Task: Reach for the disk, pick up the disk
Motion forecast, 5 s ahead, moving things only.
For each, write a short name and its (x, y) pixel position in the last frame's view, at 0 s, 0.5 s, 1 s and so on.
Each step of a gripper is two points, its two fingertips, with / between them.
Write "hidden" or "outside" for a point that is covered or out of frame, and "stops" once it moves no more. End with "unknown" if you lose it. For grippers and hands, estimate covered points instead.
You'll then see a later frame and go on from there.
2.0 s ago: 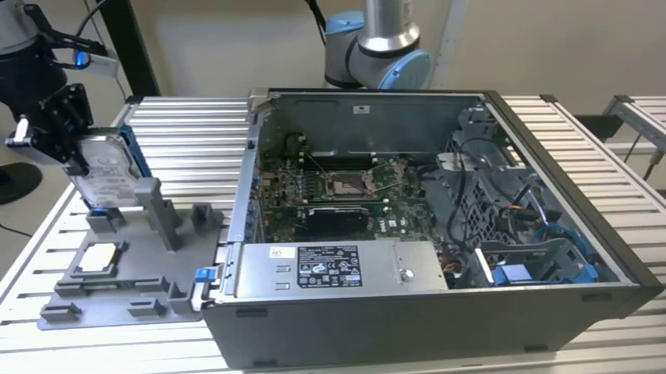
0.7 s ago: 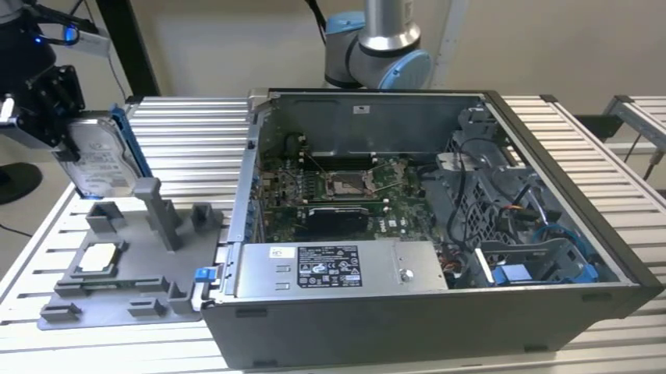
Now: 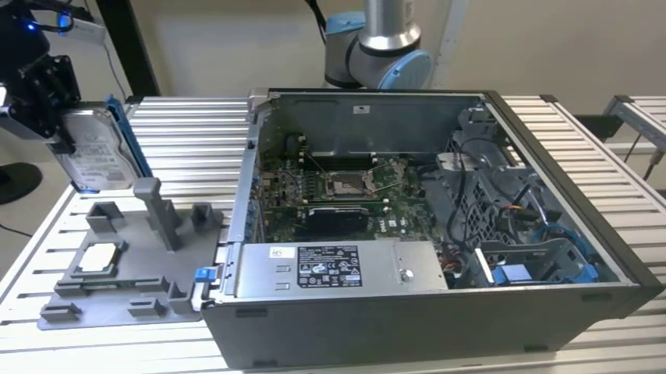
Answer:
hard disk in blue caddy: (100, 146) (97, 141) (94, 135) (91, 128) (88, 122) (84, 113) (79, 104) (74, 93) (68, 81) (63, 69) (56, 57)
gripper: (72, 144)/(72, 144) (69, 138)/(69, 138) (65, 131)/(65, 131) (62, 124)/(62, 124) (59, 117)/(59, 117) (54, 108)/(54, 108) (50, 98)/(50, 98) (44, 86)/(44, 86) (38, 73)/(38, 73) (32, 60)/(32, 60) (26, 48)/(26, 48)

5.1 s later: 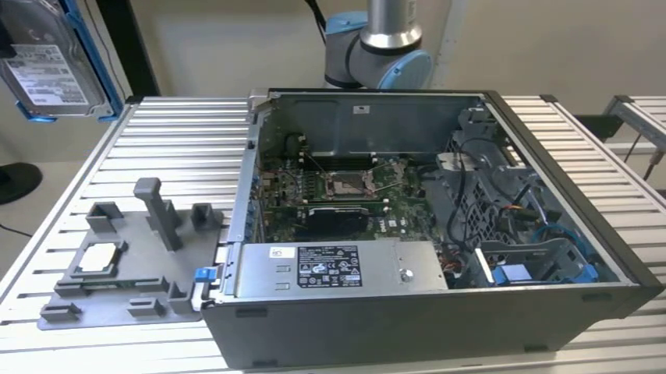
hard disk in blue caddy: (55, 54) (51, 47) (50, 44) (50, 44) (51, 44) (58, 44) (65, 44) (74, 44) (84, 44) (93, 44) (104, 44)
gripper: (25, 45)/(25, 45) (20, 35)/(20, 35) (20, 35)/(20, 35) (20, 35)/(20, 35) (21, 35)/(21, 35) (28, 35)/(28, 35) (37, 35)/(37, 35) (47, 36)/(47, 36) (57, 37)/(57, 37) (68, 37)/(68, 37) (82, 38)/(82, 38)

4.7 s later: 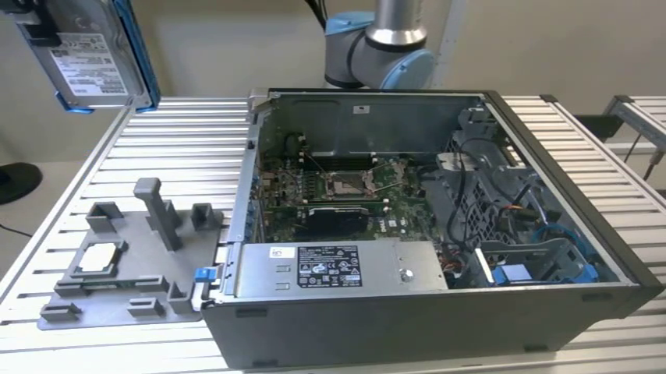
hard disk in blue caddy: (97, 44) (109, 44) (120, 44) (132, 44) (144, 44) (155, 44) (166, 44) (180, 44) (195, 44) (209, 44) (222, 44)
gripper: (74, 37)/(74, 37) (87, 38)/(87, 38) (100, 39)/(100, 39) (113, 39)/(113, 39) (126, 40)/(126, 40) (139, 41)/(139, 41) (153, 41)/(153, 41) (167, 42)/(167, 42) (182, 43)/(182, 43) (197, 44)/(197, 44) (211, 45)/(211, 45)

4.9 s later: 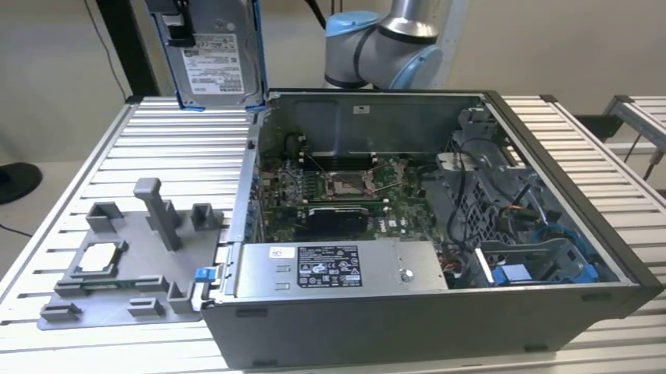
hard disk in blue caddy: (220, 44) (233, 44) (246, 44) (259, 44) (273, 44) (288, 44) (303, 44) (318, 44) (334, 44) (352, 44) (367, 44)
gripper: (208, 44)/(208, 44) (222, 45)/(222, 45) (236, 46)/(236, 46) (250, 47)/(250, 47) (265, 47)/(265, 47) (280, 48)/(280, 48) (295, 49)/(295, 49) (311, 50)/(311, 50) (327, 51)/(327, 51) (343, 52)/(343, 52) (359, 53)/(359, 53)

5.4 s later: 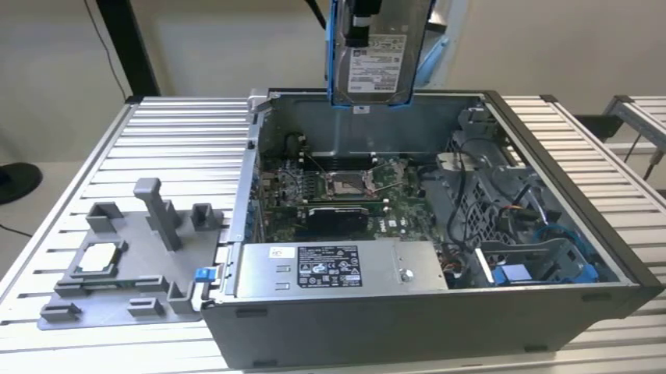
hard disk in blue caddy: (379, 44) (394, 44) (410, 44) (426, 44) (440, 44) (454, 44) (467, 44) (480, 44) (492, 44) stops
gripper: (372, 53)/(372, 53) (387, 54)/(387, 54) (402, 55)/(402, 55) (416, 56)/(416, 56) (430, 57)/(430, 57) (444, 57)/(444, 57) (458, 58)/(458, 58) (470, 59)/(470, 59) (479, 59)/(479, 59) stops

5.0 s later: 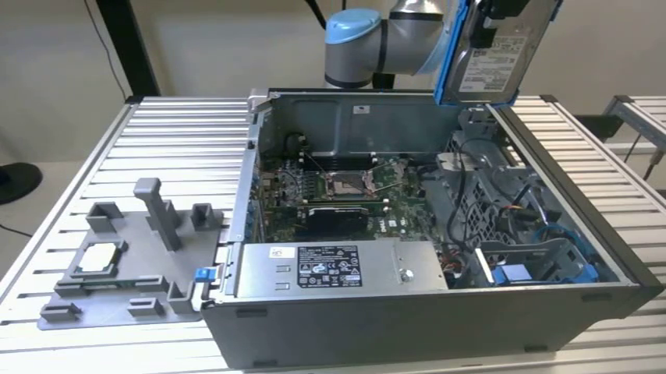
hard disk in blue caddy: (494, 44) (496, 45) (497, 46) (502, 49) (506, 52) (510, 55) (515, 58) (521, 62) (528, 65) (535, 69) (540, 72)
gripper: (480, 59)/(480, 59) (480, 59)/(480, 59) (482, 61)/(482, 61) (486, 65)/(486, 65) (490, 69)/(490, 69) (494, 73)/(494, 73) (498, 76)/(498, 76) (503, 79)/(503, 79) (508, 83)/(508, 83) (513, 87)/(513, 87) (519, 94)/(519, 94)

